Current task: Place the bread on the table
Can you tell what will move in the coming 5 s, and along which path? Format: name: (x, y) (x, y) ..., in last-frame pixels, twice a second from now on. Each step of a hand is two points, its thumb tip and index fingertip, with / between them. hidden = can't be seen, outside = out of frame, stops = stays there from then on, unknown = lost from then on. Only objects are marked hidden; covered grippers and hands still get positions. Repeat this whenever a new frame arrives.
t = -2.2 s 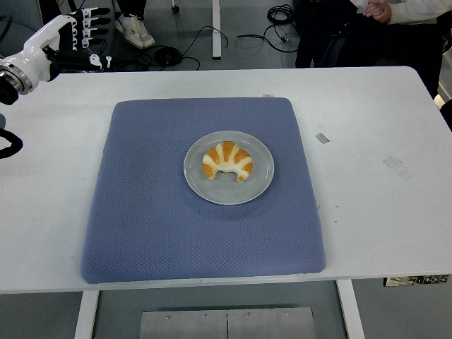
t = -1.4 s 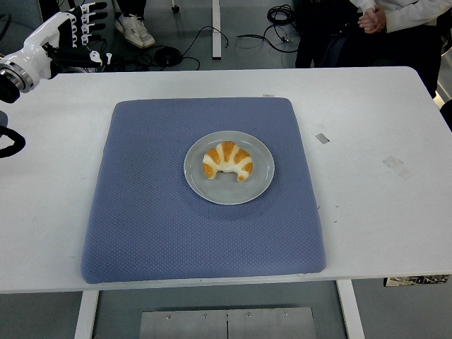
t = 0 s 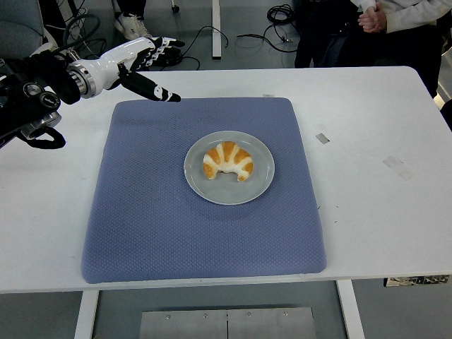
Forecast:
black-and-white five-fingered robot hand: (181, 99)/(185, 44) (209, 122)/(221, 68) (214, 138)/(227, 86) (221, 151)/(236, 101) (222, 166)/(238, 117) (223, 171)/(242, 126) (226, 174)/(245, 136) (224, 174)/(243, 141) (221, 173)/(238, 148) (218, 169)/(233, 149) (219, 163)/(231, 149)

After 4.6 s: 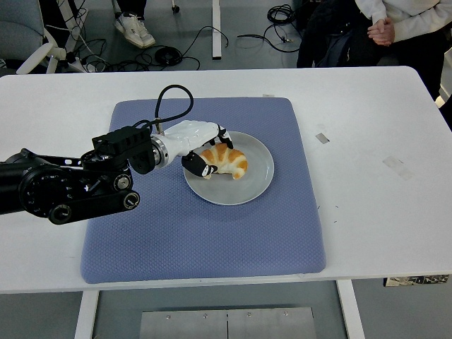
orange-and-cream striped croissant: (223, 160) (222, 165) (222, 165) (222, 165) (222, 165) (221, 167) (220, 168) (217, 161) (181, 141) (144, 125) (124, 135)
black-and-white five-fingered robot hand: (218, 169)/(232, 148) (220, 162)/(230, 149) (221, 160)/(230, 150) (218, 170)/(236, 127) (219, 174)/(240, 128) (220, 173)/(238, 144) (219, 172)/(234, 152) (217, 164)/(229, 146) (182, 143)/(192, 125) (144, 128)/(153, 110) (124, 137)/(133, 120)

